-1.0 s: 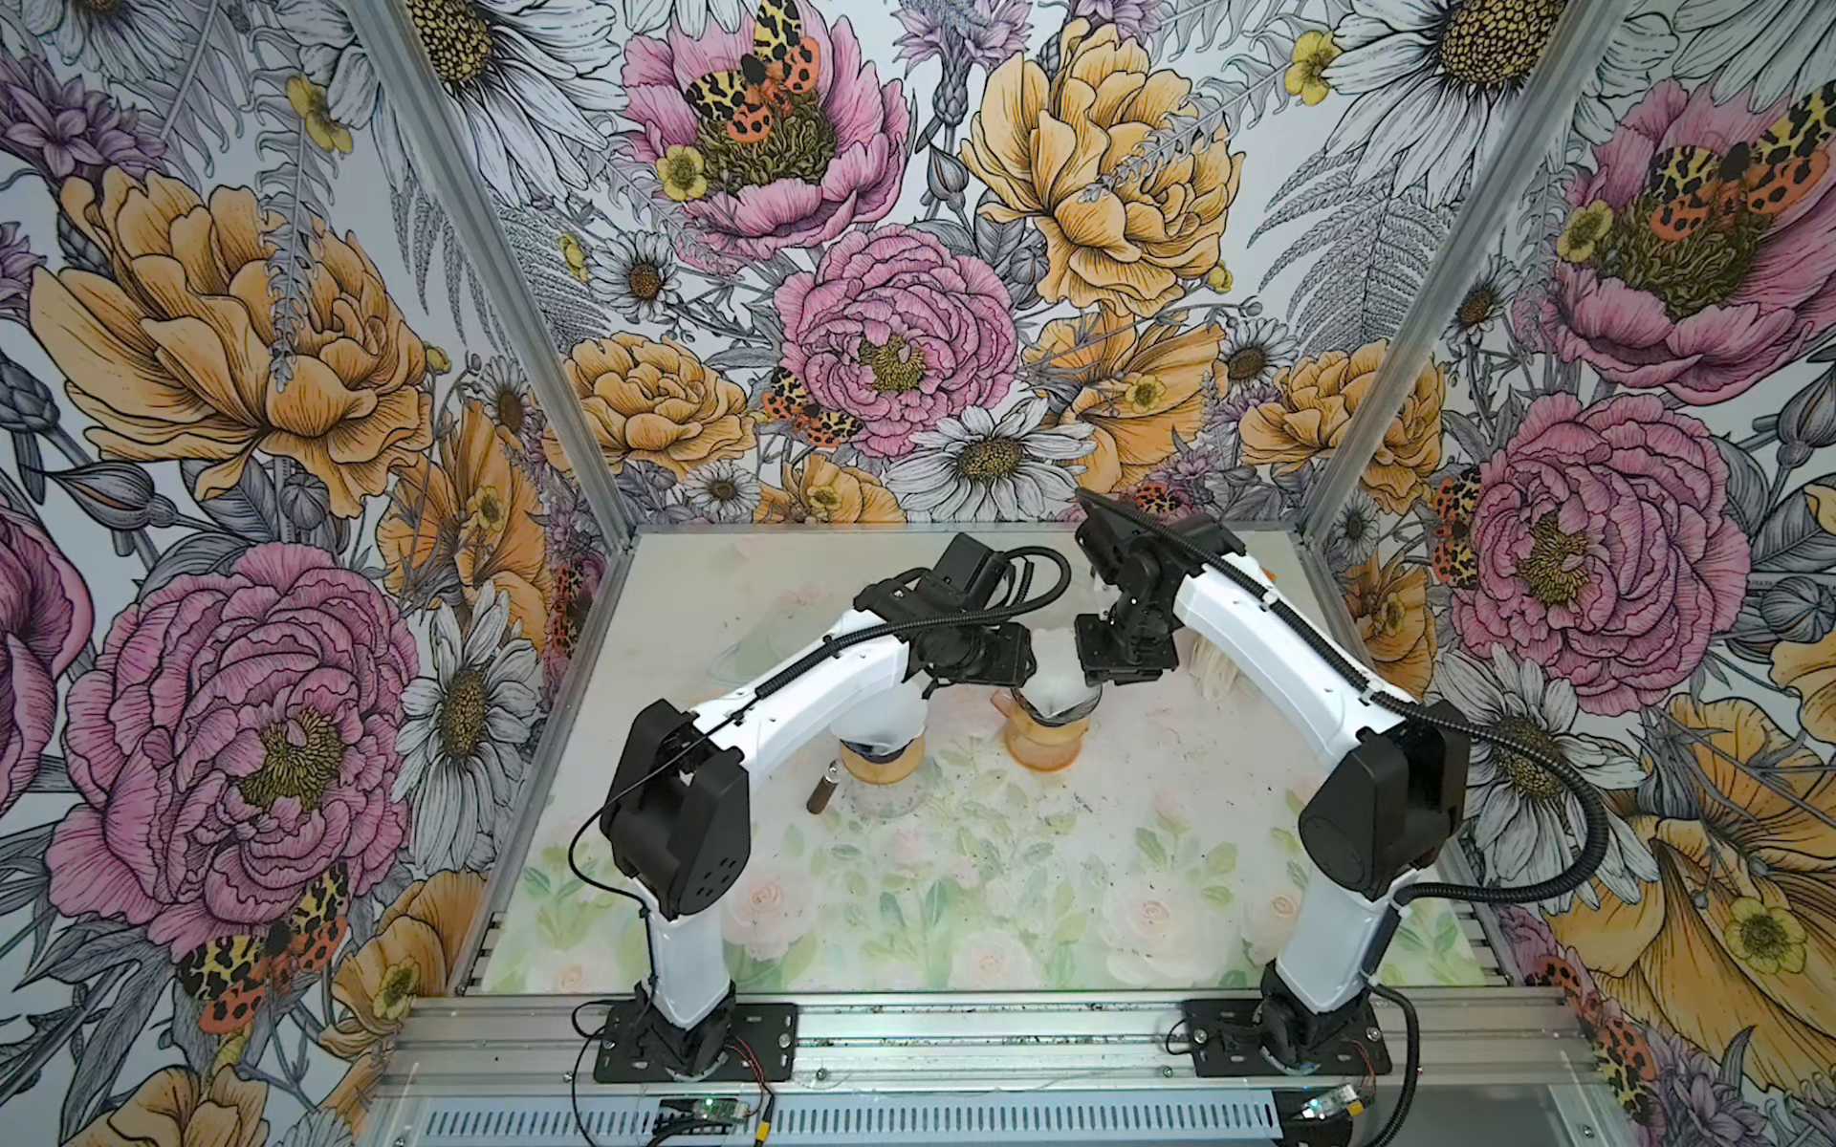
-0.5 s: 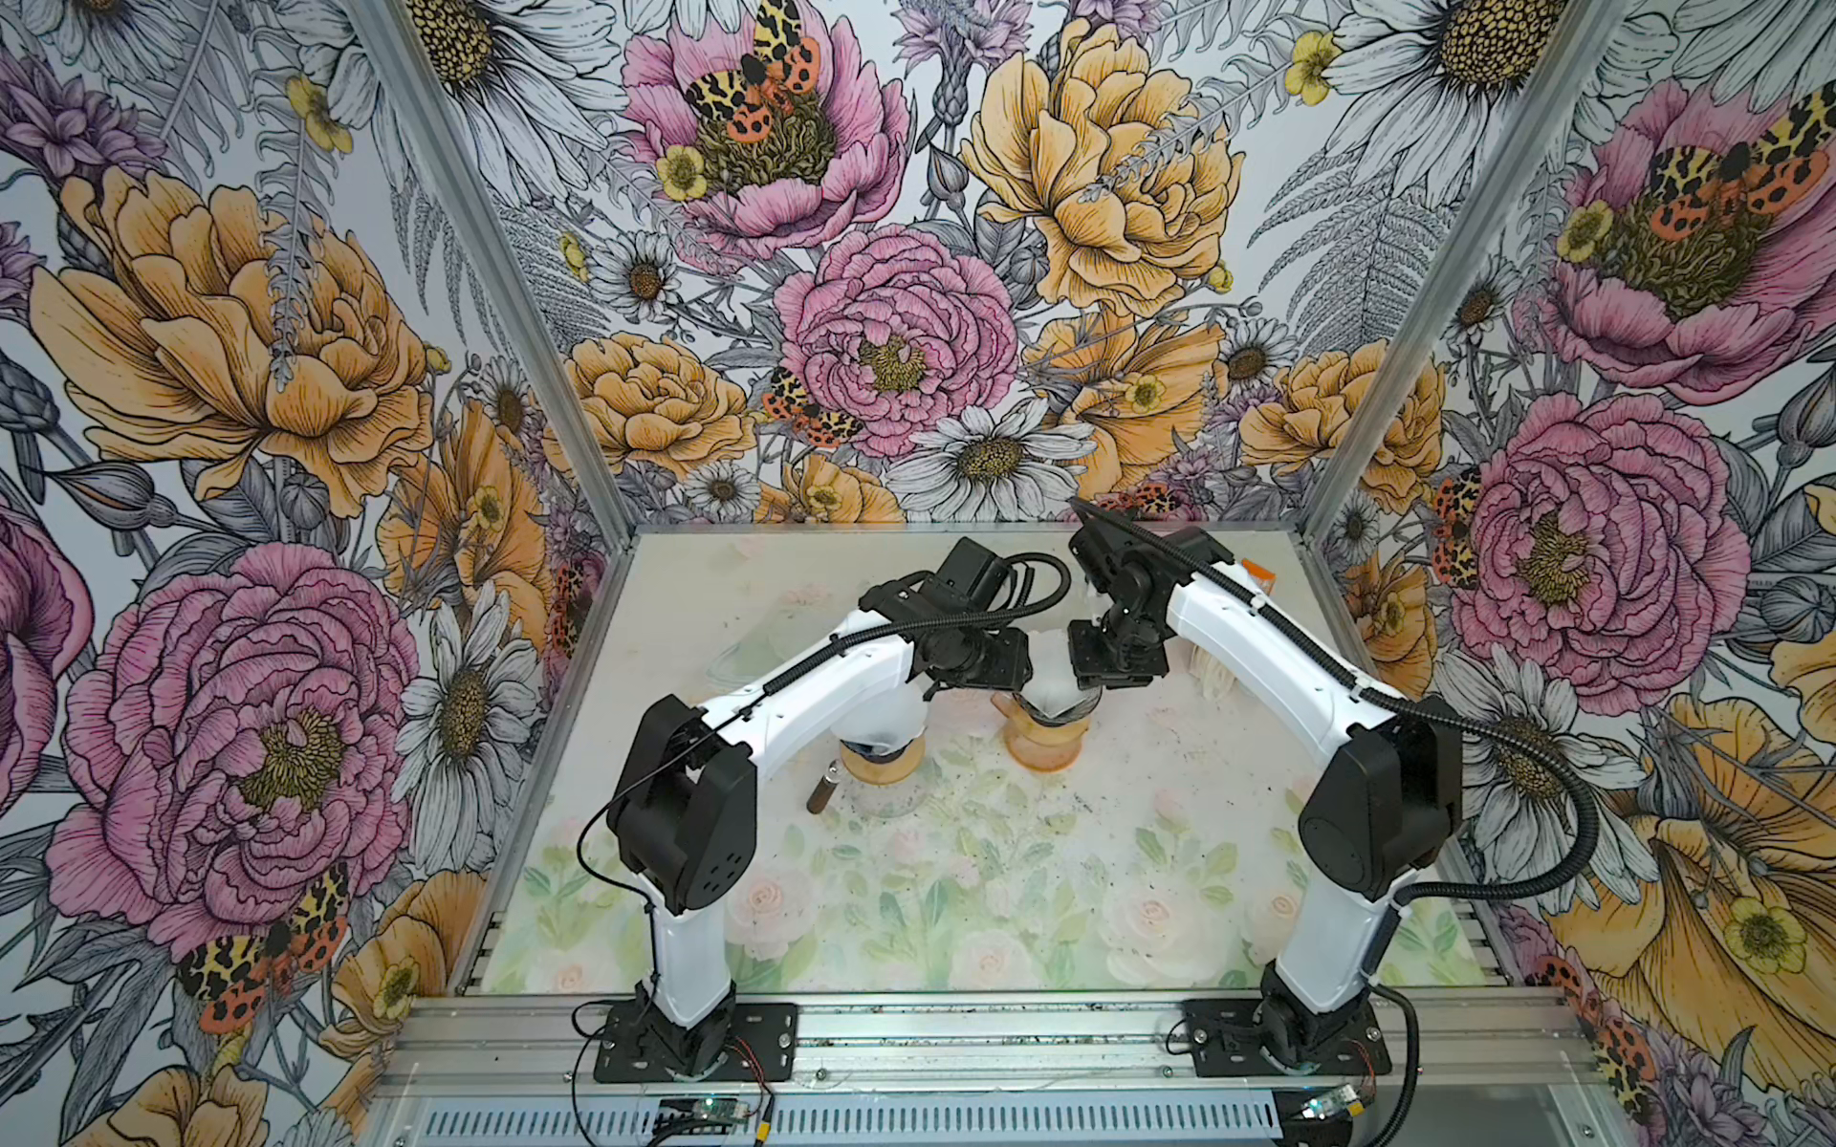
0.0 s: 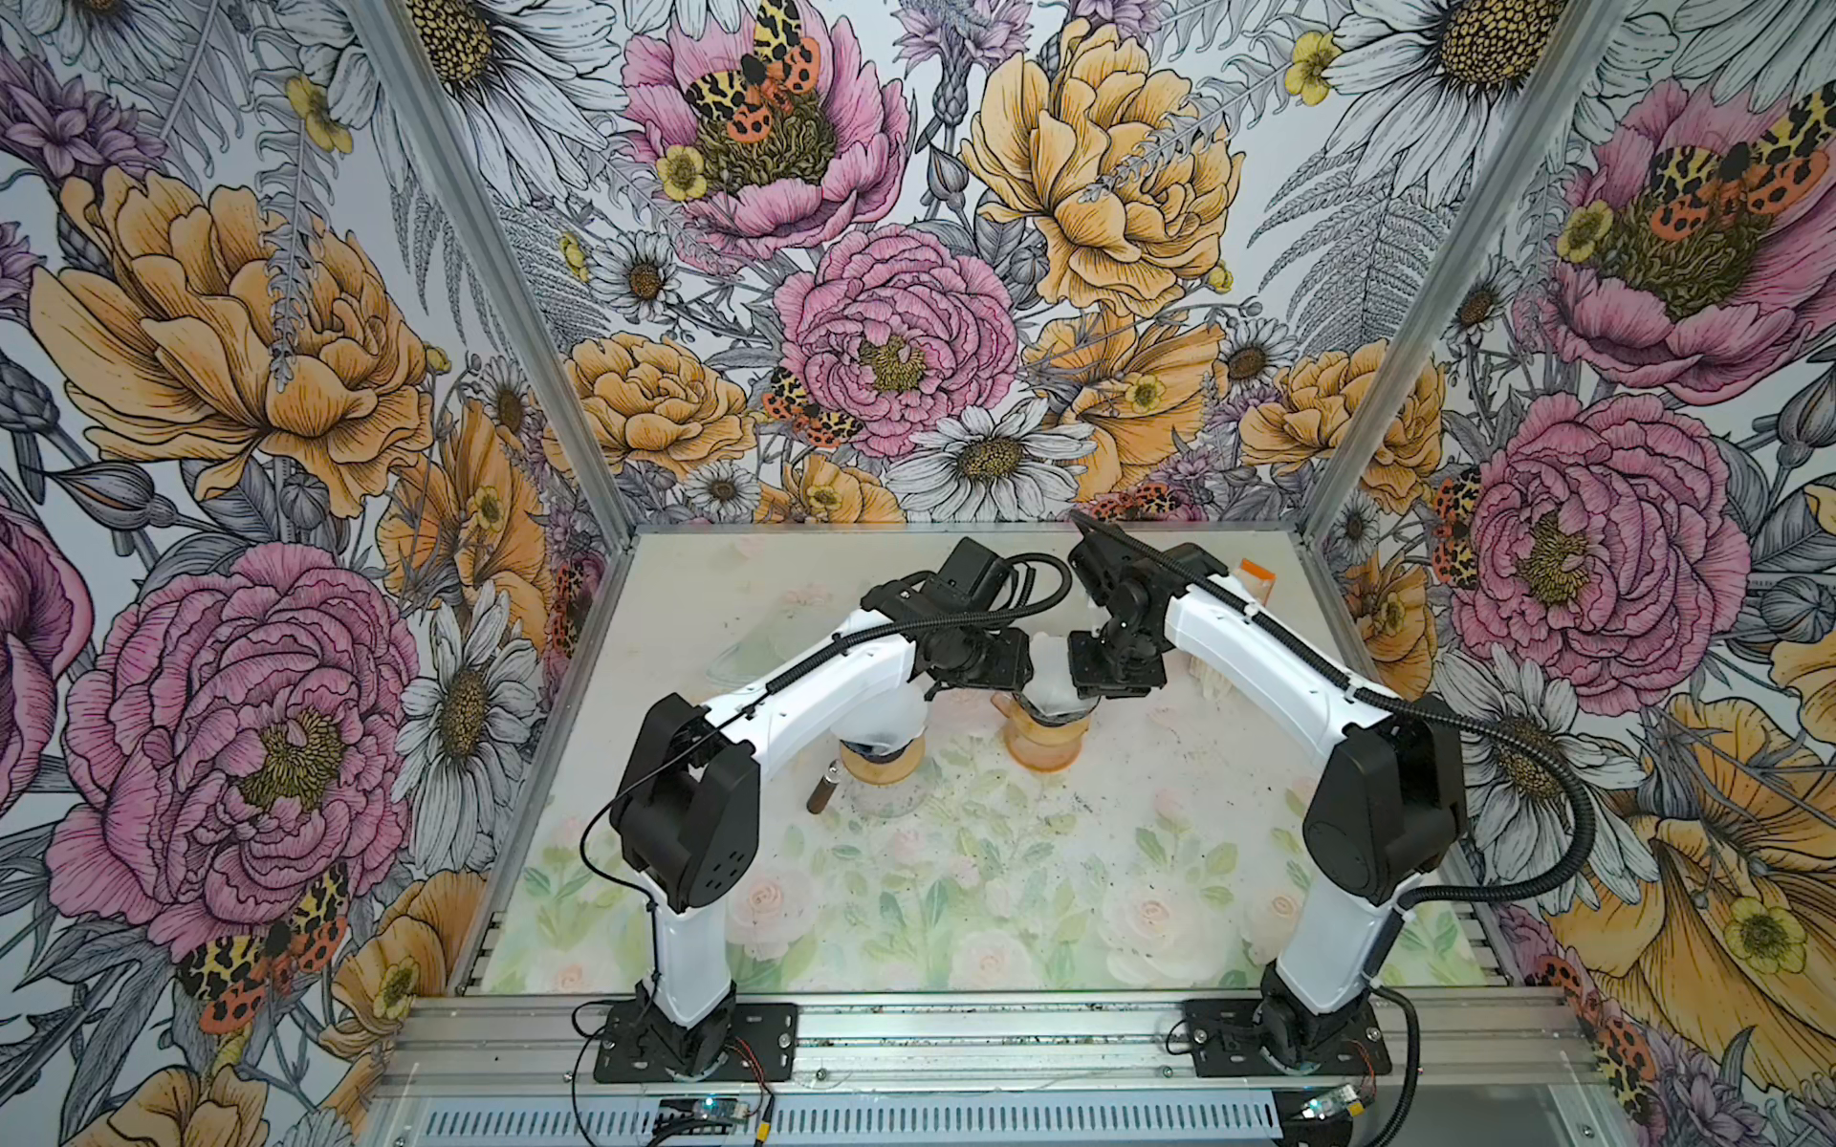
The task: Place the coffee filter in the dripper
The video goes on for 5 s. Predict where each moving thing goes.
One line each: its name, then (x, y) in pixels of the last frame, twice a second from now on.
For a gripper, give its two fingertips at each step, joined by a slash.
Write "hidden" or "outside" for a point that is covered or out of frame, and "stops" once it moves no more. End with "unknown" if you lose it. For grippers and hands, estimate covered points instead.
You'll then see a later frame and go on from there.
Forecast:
robot's left gripper: (995, 671)/(1031, 674) (995, 674)/(1031, 676) (995, 674)/(1031, 676) (995, 674)/(1030, 676) (995, 674)/(1030, 676) (995, 674)/(1030, 676) (993, 677)/(1028, 679) (989, 659)/(1030, 659) (973, 621)/(1035, 622) (852, 617)/(934, 629) (646, 719)/(735, 696)
robot's right gripper: (1082, 692)/(1108, 693) (1078, 691)/(1103, 691) (1065, 675)/(1096, 678) (1068, 694)/(1103, 698) (1069, 703)/(1105, 706) (1065, 680)/(1104, 684) (1075, 684)/(1115, 687) (1070, 681)/(1109, 685) (1079, 643)/(1129, 646) (1145, 596)/(1230, 603) (1226, 635)/(1311, 659)

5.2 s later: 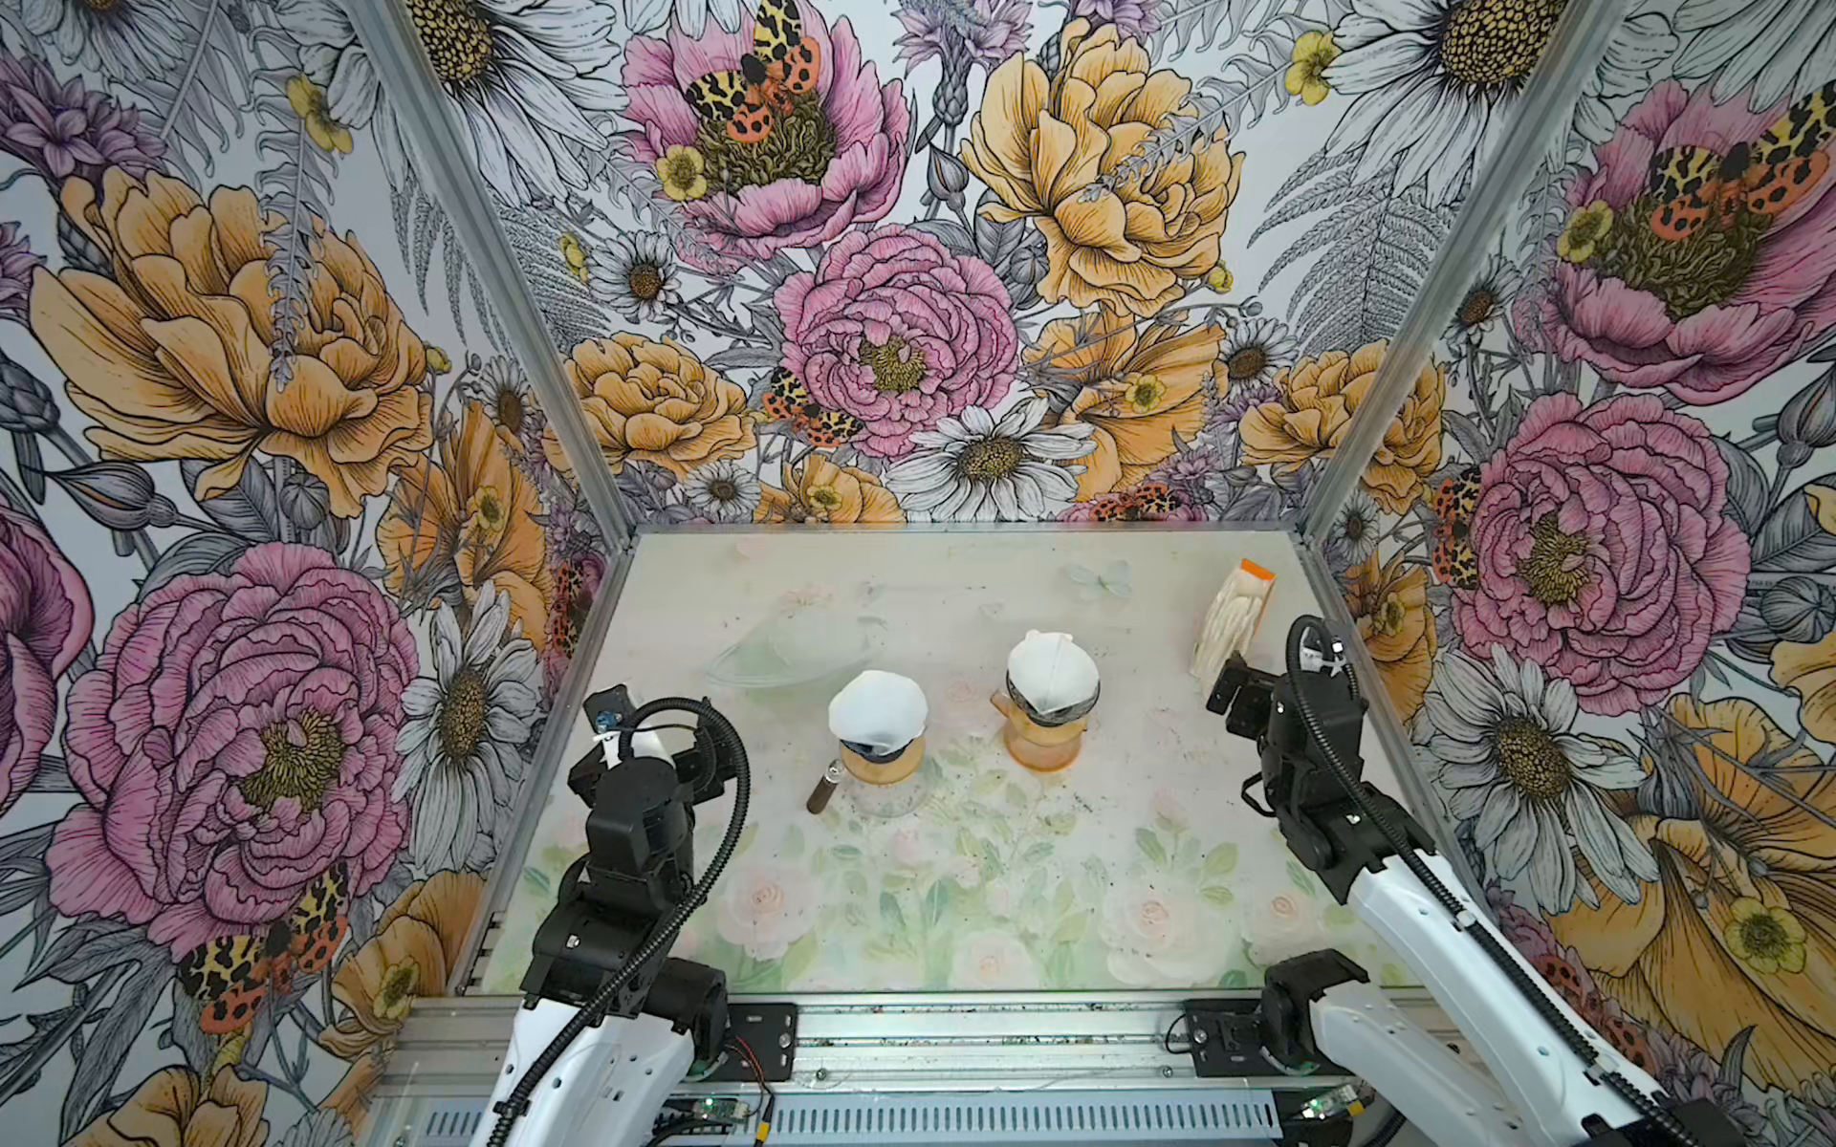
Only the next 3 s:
robot's left gripper: (617, 733)/(707, 703) (590, 737)/(673, 698) (625, 717)/(702, 685) (650, 694)/(724, 671) (664, 687)/(737, 667) (666, 673)/(739, 655) (677, 669)/(750, 656)
robot's right gripper: (1234, 656)/(1318, 681) (1245, 692)/(1325, 721) (1245, 684)/(1323, 708) (1215, 667)/(1289, 682) stops

